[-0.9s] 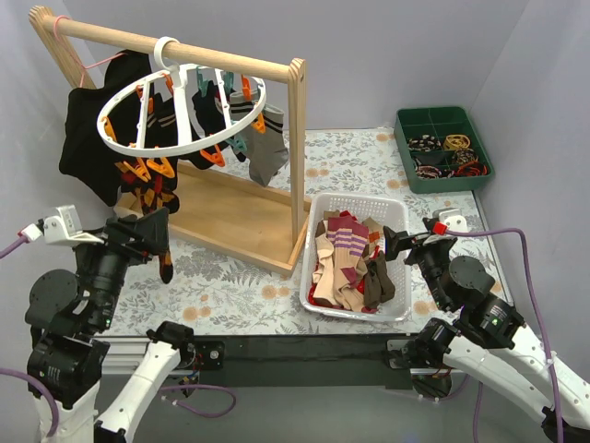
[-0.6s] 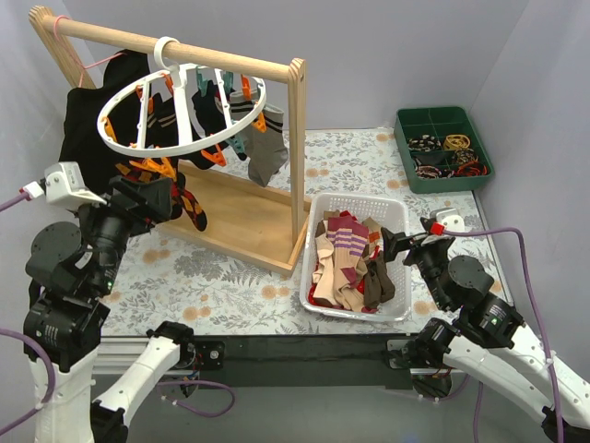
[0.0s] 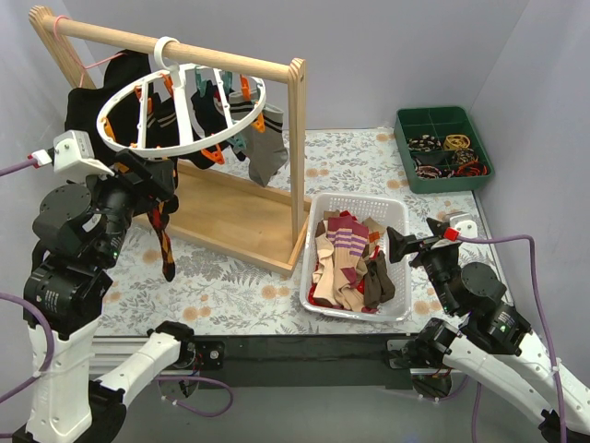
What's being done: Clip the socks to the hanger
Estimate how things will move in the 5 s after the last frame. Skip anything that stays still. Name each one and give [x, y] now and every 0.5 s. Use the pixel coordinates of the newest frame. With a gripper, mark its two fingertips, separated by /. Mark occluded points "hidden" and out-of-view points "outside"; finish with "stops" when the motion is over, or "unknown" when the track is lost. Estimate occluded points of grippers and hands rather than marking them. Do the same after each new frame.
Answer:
black, red and orange argyle sock: [160, 224] [170, 211] [163, 220] [164, 212] [166, 215] [177, 212] [176, 224] [182, 213] [174, 223] [180, 215] [179, 214]
robot's left gripper: [140, 172]/[170, 160] [148, 165]/[177, 157] [151, 158]/[178, 151] [143, 154]/[166, 147] [150, 159]/[162, 155] [170, 172]/[180, 169] stops
robot's right gripper: [389, 226]/[425, 218] [389, 226]/[425, 218] [388, 227]/[425, 218] [388, 228]/[424, 219] [383, 230]/[418, 220] [363, 242]/[395, 230] [349, 254]/[379, 244] [346, 238]/[367, 234] [339, 224]/[355, 222] [334, 225]/[338, 224] [341, 220]/[341, 220]

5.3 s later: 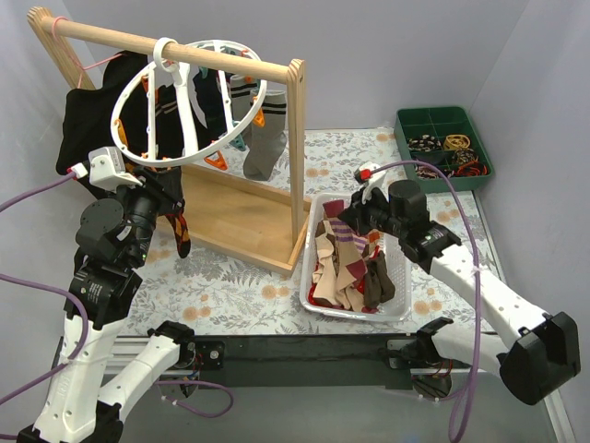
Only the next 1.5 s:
maroon and tan sock with purple stripes: [345, 242] [338, 260] stops
robot's right gripper: [339, 215]/[339, 215] [338, 272]/[342, 268] [335, 268]/[341, 261] [334, 268]/[334, 268]

